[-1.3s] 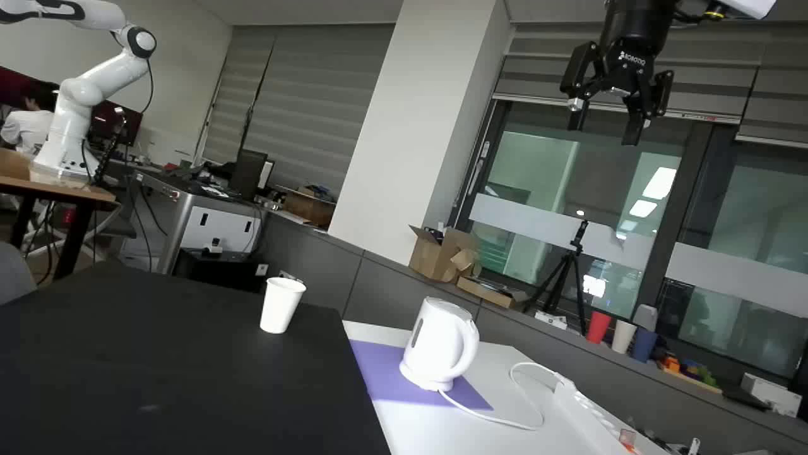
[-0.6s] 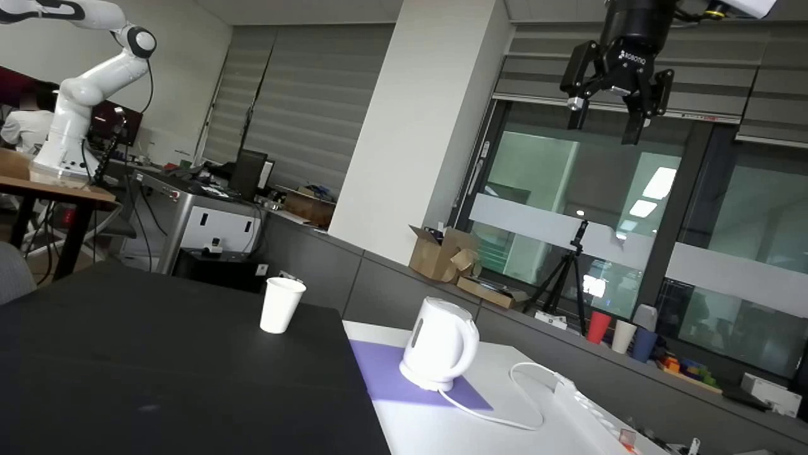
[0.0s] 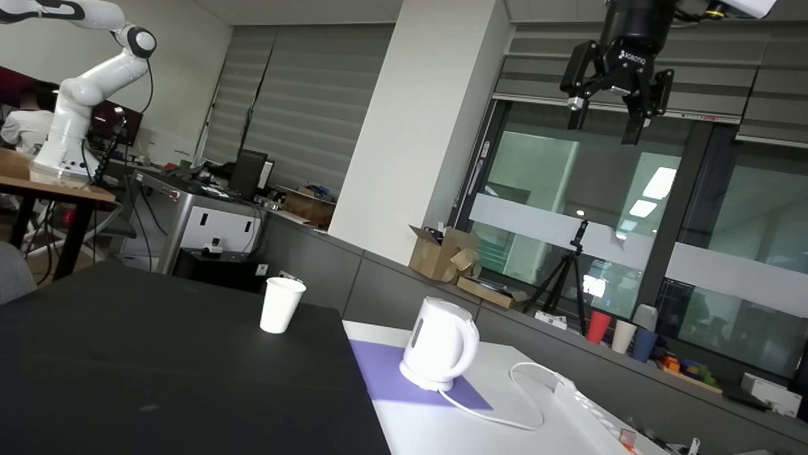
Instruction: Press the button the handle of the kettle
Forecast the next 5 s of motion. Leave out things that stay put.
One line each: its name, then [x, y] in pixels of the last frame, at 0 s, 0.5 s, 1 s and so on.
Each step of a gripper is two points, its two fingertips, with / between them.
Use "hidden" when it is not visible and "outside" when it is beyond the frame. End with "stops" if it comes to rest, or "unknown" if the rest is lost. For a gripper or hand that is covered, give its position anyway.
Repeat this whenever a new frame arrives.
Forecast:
gripper: [625, 143]/[576, 129] [587, 190]/[545, 178] [540, 254]/[520, 250] [528, 263]/[523, 262] [528, 263]/[523, 262] [518, 260]/[517, 260] [500, 270]/[500, 270] [489, 290]/[488, 290] [488, 309]/[487, 309] [482, 322]/[482, 322] [476, 322]/[476, 322]

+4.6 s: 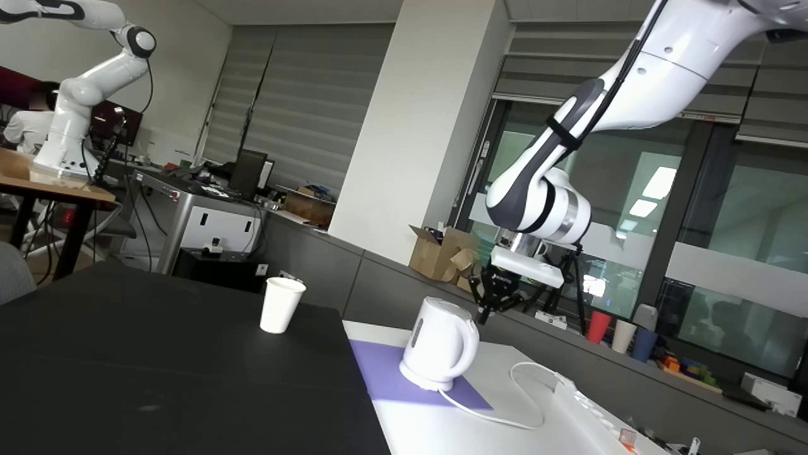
gripper: [481, 323]/[481, 323] [475, 322]/[475, 321] [474, 320]/[474, 320] [483, 324]/[482, 324] [477, 321]/[477, 321] [474, 319]/[473, 319] [470, 319]/[469, 319] [466, 313]/[466, 313] [465, 304]/[464, 304] [483, 282]/[473, 280] [506, 265]/[475, 260]

